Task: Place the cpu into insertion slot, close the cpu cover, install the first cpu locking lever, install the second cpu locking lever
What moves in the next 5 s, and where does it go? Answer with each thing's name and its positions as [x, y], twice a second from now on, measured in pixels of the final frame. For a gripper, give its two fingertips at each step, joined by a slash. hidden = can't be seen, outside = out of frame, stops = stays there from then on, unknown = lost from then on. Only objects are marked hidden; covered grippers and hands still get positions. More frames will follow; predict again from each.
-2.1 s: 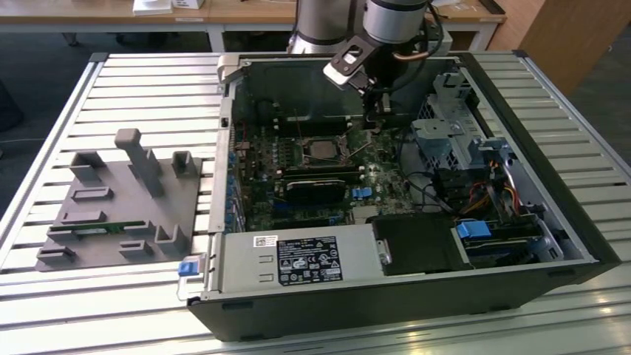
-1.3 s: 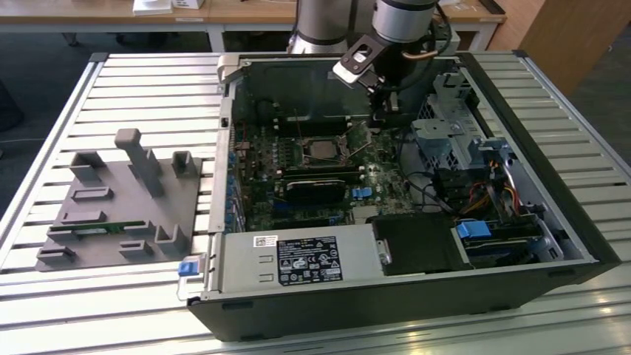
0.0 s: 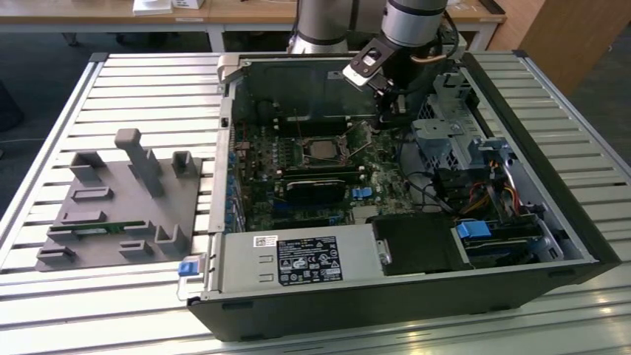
gripper: [379, 133]/[379, 133] [378, 135]/[378, 135] [377, 136]/[376, 136] [375, 136]/[375, 136] [374, 136]/[374, 136] [373, 136]/[373, 136] [371, 137]/[371, 136] [368, 137]/[368, 136] [366, 137]/[366, 137] stops

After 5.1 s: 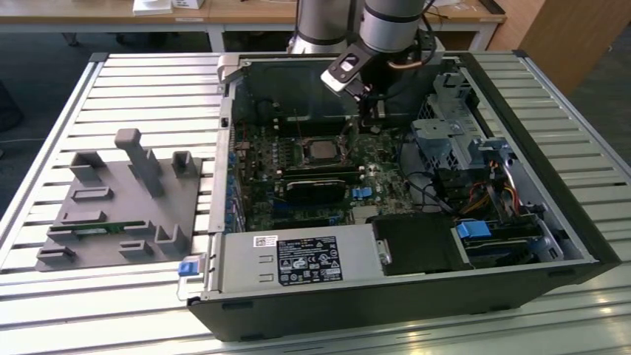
gripper: [362, 137]/[362, 137] [360, 138]/[360, 137] [358, 138]/[358, 138] [356, 138]/[356, 138] [354, 139]/[354, 139] [352, 139]/[352, 139] [350, 140]/[350, 139] [347, 140]/[347, 140] [346, 142]/[346, 141] stops

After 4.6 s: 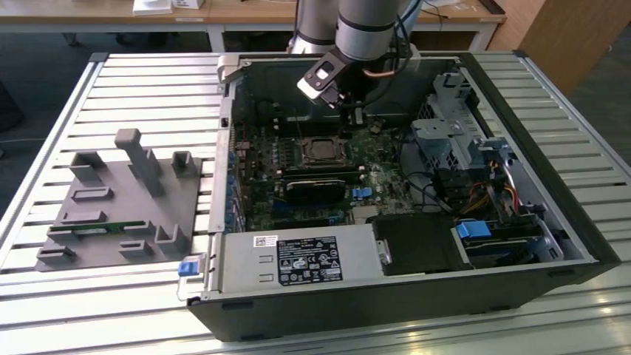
metal cpu locking lever: [341, 146] [340, 147] [340, 147] [339, 148] [337, 149] [336, 150] [334, 151] [333, 152] stops
gripper: [344, 143]/[344, 143] [342, 145]/[342, 145] [342, 147]/[342, 147] [340, 148]/[340, 148] [336, 150]/[336, 150] [334, 152]/[334, 152] [329, 152]/[329, 152] [325, 153]/[325, 152] [322, 153]/[322, 153] stops

